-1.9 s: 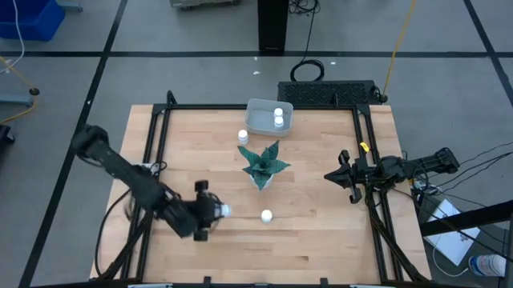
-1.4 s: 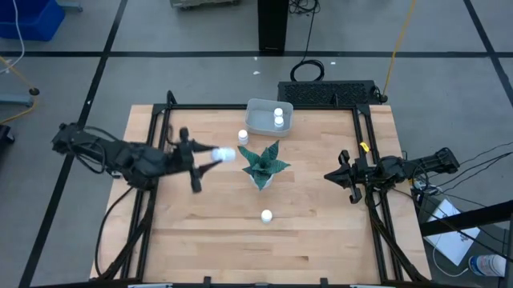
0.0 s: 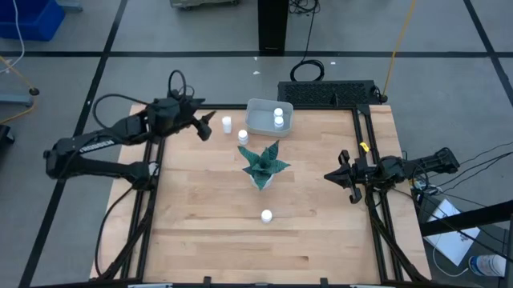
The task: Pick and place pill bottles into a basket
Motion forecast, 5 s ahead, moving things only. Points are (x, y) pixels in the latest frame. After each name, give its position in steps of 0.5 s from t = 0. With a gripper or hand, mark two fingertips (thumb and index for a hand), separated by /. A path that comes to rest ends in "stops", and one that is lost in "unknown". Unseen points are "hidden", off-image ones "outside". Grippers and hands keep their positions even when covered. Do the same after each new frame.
white pill bottle: (227, 125) (228, 137) (228, 138) (227, 138) (227, 137) (226, 137) (221, 134) (216, 129) (220, 137) (238, 147) (256, 157)
robot's left gripper: (205, 99)/(215, 110) (222, 120)/(228, 132) (223, 120)/(229, 131) (225, 126)/(231, 137) (226, 132)/(231, 142) (226, 133)/(229, 140) (223, 131)/(226, 138) (216, 120)/(219, 129) (218, 131)/(216, 142) (246, 150)/(243, 161) (264, 153)/(263, 164)
robot's right gripper: (324, 177)/(324, 177) (324, 177)/(324, 177) (324, 177)/(324, 177) (324, 177)/(324, 177) (324, 177)/(324, 177) (324, 177)/(324, 177) (324, 177)/(324, 177) (324, 177)/(324, 177) (329, 173)/(329, 173) (334, 162)/(334, 162) (323, 171)/(321, 165)

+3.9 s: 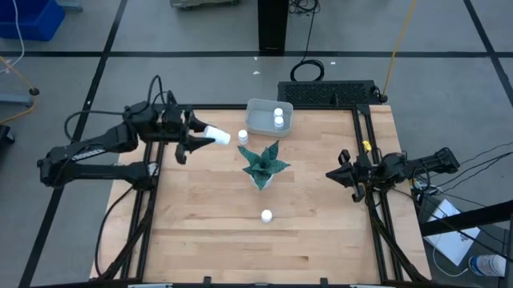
white pill bottle: (216, 135) (234, 145) (252, 155) (267, 165) (266, 172) stops
robot's left gripper: (216, 128)/(215, 138) (240, 145)/(238, 157) (262, 153)/(260, 165) (267, 158)/(266, 169) (266, 164)/(266, 176) (265, 167)/(265, 180) stops
robot's right gripper: (326, 175)/(326, 175) (337, 161)/(337, 161) (326, 171)/(324, 168) (301, 178)/(300, 159) (281, 180)/(282, 159) (275, 178)/(277, 157) (273, 187)/(274, 165) (274, 188)/(274, 165) (276, 187)/(276, 164) (274, 182)/(274, 160) (275, 182)/(274, 169)

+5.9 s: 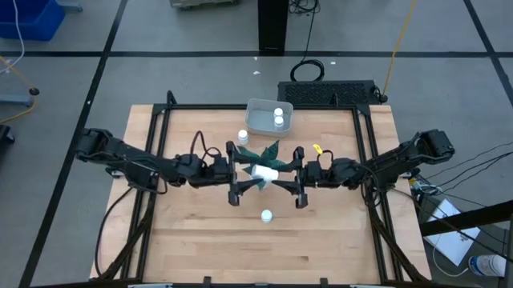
white pill bottle: (265, 174) (271, 160) (277, 140) (267, 114) (257, 88) (258, 88) hidden hidden hidden hidden (261, 122)
human hand: outside outside outside outside outside outside outside (309, 285)/(314, 277) (306, 284)/(313, 276) (291, 286)/(296, 278) (281, 286)/(284, 279)
robot's left gripper: (261, 159)/(263, 178) (235, 166)/(235, 171) (230, 186)/(230, 186) (212, 180)/(211, 182) (210, 178)/(210, 179) (212, 179)/(211, 182) stops
robot's right gripper: (272, 178)/(272, 169) (279, 165)/(281, 156) (284, 148)/(287, 140) (284, 117)/(288, 109) (259, 93)/(263, 86) (256, 86)/(260, 81) (279, 102)/(283, 96) (282, 106)/(285, 99) (288, 110)/(290, 103) (271, 110)/(272, 104) (265, 125)/(265, 119)

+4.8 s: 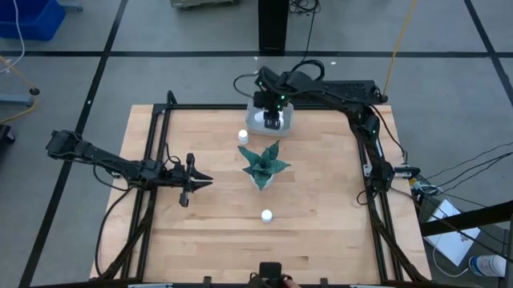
white pill bottle: (261, 117) (261, 121) (270, 120) (277, 120) (276, 122) (272, 123) stops
human hand: (282, 286)/(285, 279) (281, 286)/(284, 276) (292, 286)/(296, 276) (303, 286)/(307, 277) (304, 286)/(309, 277) (302, 284)/(309, 275) (301, 285)/(307, 276) (300, 284)/(308, 275) (297, 282)/(307, 272) (304, 284)/(311, 274) (313, 286)/(318, 278)
robot's right gripper: (265, 118)/(265, 111) (267, 123)/(267, 117) (268, 114)/(268, 107) (283, 115)/(283, 108) (286, 119)/(286, 112) (286, 122)/(286, 115) (284, 123)/(284, 116) (284, 127)/(284, 120) (281, 126)/(281, 118) (284, 122)/(285, 112) (293, 113)/(293, 112)

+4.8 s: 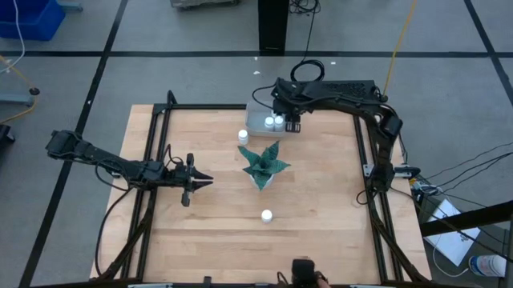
robot's left gripper: (213, 179)/(213, 182) (213, 176)/(213, 179) (211, 169)/(211, 173) (211, 169)/(211, 172) (212, 169)/(212, 172) (224, 175)/(224, 178) (253, 208)/(253, 212) (264, 220)/(264, 224) (264, 211)/(264, 224) (260, 211)/(260, 228) (265, 207)/(265, 223)
robot's right gripper: (289, 116)/(290, 109) (294, 119)/(294, 119) (306, 154)/(306, 154) (316, 173)/(316, 173) (324, 166)/(324, 166) stops

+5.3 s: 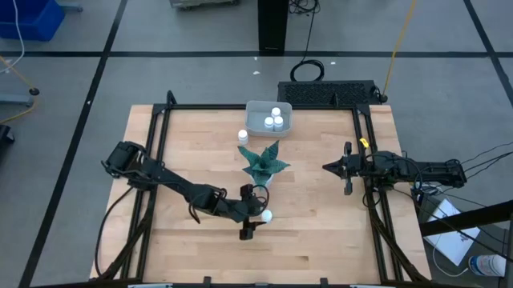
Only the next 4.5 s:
white pill bottle: (266, 216) (266, 216) (266, 216) (266, 216) (267, 216) (267, 217) (268, 217) (262, 190) (251, 145) (242, 109)
robot's left gripper: (266, 206)/(266, 222) (268, 205)/(268, 221) (268, 204)/(268, 220) (269, 206)/(269, 222) (270, 208)/(270, 222) (271, 209)/(271, 223) (271, 212)/(272, 222) (270, 193)/(270, 205) (253, 135)/(254, 147) (240, 94)/(243, 103)

